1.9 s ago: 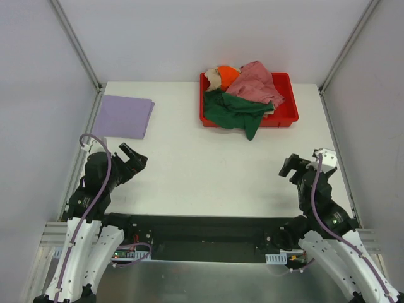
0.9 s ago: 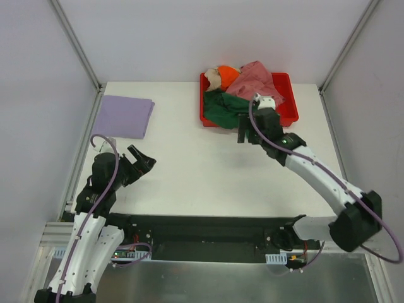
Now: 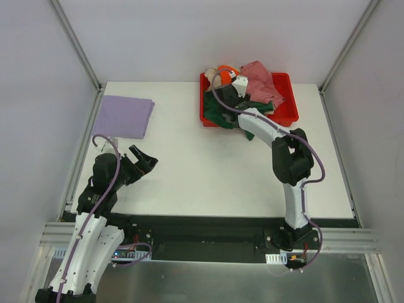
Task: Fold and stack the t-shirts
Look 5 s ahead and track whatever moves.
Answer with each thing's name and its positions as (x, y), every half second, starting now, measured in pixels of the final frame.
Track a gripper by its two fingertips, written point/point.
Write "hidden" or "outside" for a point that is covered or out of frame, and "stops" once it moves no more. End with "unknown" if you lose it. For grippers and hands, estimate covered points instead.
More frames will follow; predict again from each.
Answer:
green t-shirt: (235, 112) (234, 111) (229, 102) (215, 110) (217, 153) (232, 182) (235, 183) (236, 184) (236, 184) (235, 185) (238, 178)
robot's left gripper: (140, 169)/(156, 159) (140, 171)/(156, 160) (140, 171)/(156, 160) (140, 171)/(156, 160) (141, 171)/(156, 160) (143, 175)/(159, 163) (150, 188)/(165, 177) (155, 196)/(168, 184) (160, 198)/(173, 187) (176, 207)/(187, 198) (192, 197)/(193, 196)
robot's right gripper: (228, 106)/(241, 109) (231, 99)/(231, 99) (232, 59)/(232, 59) (220, 53)/(220, 53) (229, 88)/(229, 88) (278, 161)/(300, 165) (211, 177)/(228, 165) (190, 179)/(200, 169) (198, 176)/(198, 176) (257, 153)/(257, 153) (273, 157)/(273, 157)

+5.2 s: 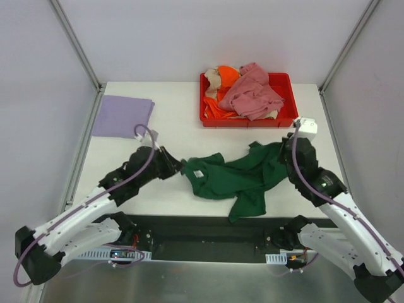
green t-shirt: (239, 175) (226, 153) (225, 155) (214, 161) (209, 147) stops
robot's left gripper: (183, 164)/(183, 164) (108, 125)/(109, 125) (73, 125)/(73, 125) (128, 101)/(129, 101) (148, 103)/(164, 99) (124, 126)/(146, 115) (126, 203)/(141, 189) (131, 204)/(137, 196) (138, 193)/(138, 193) stops
robot's right gripper: (286, 144)/(286, 144) (349, 109)/(349, 109) (379, 124)/(379, 124) (315, 101)/(315, 101) (284, 104)/(298, 106) (288, 115)/(310, 123) (274, 164)/(293, 173) (272, 165)/(292, 174) (272, 170)/(291, 178) (261, 195)/(277, 201) (265, 199)/(273, 202)

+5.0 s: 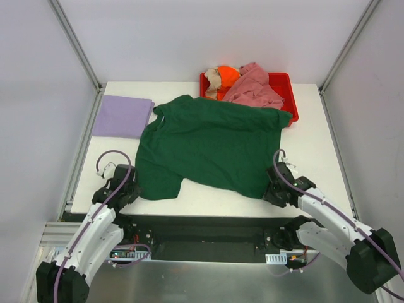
green t-shirt: (209, 146) (209, 146) (209, 146) (211, 144) (210, 147) (210, 147) (210, 147) (210, 147) (209, 148) (204, 143) (203, 155)
robot's left gripper: (138, 191)/(139, 191) (138, 190)/(138, 190) (139, 186)/(140, 186) (122, 141)/(122, 141) (134, 163)/(134, 162) (135, 164)/(135, 163) (135, 164)/(136, 164) (136, 165)/(136, 164) (134, 165)/(135, 164) (120, 147)/(120, 147) (25, 119)/(25, 119)
robot's right gripper: (265, 199)/(272, 202) (267, 198)/(270, 200) (268, 183)/(268, 183) (277, 148)/(285, 150) (236, 209)/(252, 207) (224, 209)/(236, 208) (223, 212)/(236, 212) (229, 209)/(238, 209) (232, 211)/(240, 210) (250, 185)/(250, 185) (305, 141)/(305, 141)

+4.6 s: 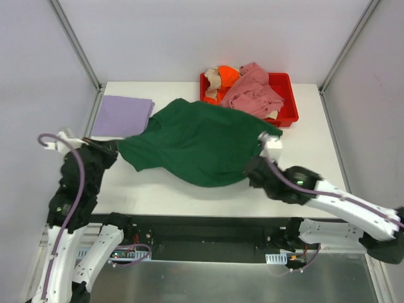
green t-shirt: (203, 141) (203, 157) (202, 173) (206, 176) (208, 176) (208, 179) (207, 184) (207, 186) (207, 187) (207, 187) (209, 178)
robot's left gripper: (114, 140)/(114, 140) (12, 121)/(12, 121) (19, 75)/(20, 75) (146, 80)/(147, 80) (162, 97)/(163, 97) (151, 118)/(151, 118) (146, 147)/(146, 147) (146, 162)/(147, 162) (136, 185)/(156, 173) (151, 164)/(170, 155) (153, 163)/(170, 152)
robot's right gripper: (254, 173)/(254, 173) (306, 143)/(306, 143) (320, 120)/(320, 120) (291, 122)/(291, 122) (276, 130)/(276, 130) (277, 133)/(277, 133) (279, 143)/(279, 143) (279, 147)/(279, 147) (271, 166)/(292, 169) (255, 162)/(274, 166) (260, 157)/(278, 164)

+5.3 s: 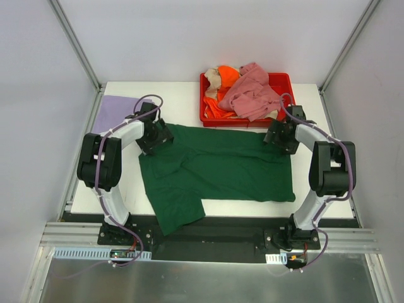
green t-shirt: (211, 168) (211, 168) (211, 168) (211, 168) (211, 168) (212, 166) (213, 165) (214, 164) (214, 159) (215, 153) (214, 151)
robot's left gripper: (154, 153)/(171, 142) (156, 150)/(175, 141) (155, 218)/(170, 212) (161, 229)/(168, 226) (166, 226)/(166, 226) (175, 211)/(175, 211) (177, 203)/(178, 203) (175, 186)/(176, 186) (168, 158)/(168, 158) (163, 136)/(163, 136) (161, 126)/(162, 126)
robot's right gripper: (266, 144)/(283, 151) (273, 140)/(292, 148) (279, 159)/(298, 169) (280, 161)/(299, 171) (278, 171)/(296, 183) (279, 194)/(293, 210) (285, 193)/(293, 203) (285, 195)/(287, 197) (287, 180)/(289, 181) (287, 164)/(289, 166) (287, 158)/(289, 160)

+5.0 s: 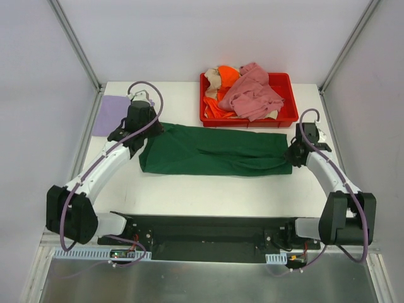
green t-shirt: (214, 151) (214, 151) (214, 151) (214, 151) (213, 151) (213, 151) (212, 154) (205, 164) (200, 161) (197, 158) (197, 158)
robot's left gripper: (161, 125)/(162, 125) (143, 130)/(162, 122) (158, 143)/(176, 135) (164, 160)/(181, 152) (160, 163)/(177, 154) (163, 148)/(180, 140) (168, 148)/(184, 138) (172, 134)/(188, 126) (183, 116)/(197, 107) (184, 108)/(198, 101) (186, 102)/(204, 100)
robot's right gripper: (287, 157)/(289, 159) (285, 144)/(297, 154) (266, 157)/(279, 167) (258, 151)/(271, 159) (269, 137)/(282, 146) (251, 143)/(268, 147) (247, 155)/(263, 160) (225, 199)/(242, 200) (204, 201)/(221, 200) (193, 193)/(210, 192) (231, 159)/(251, 158)

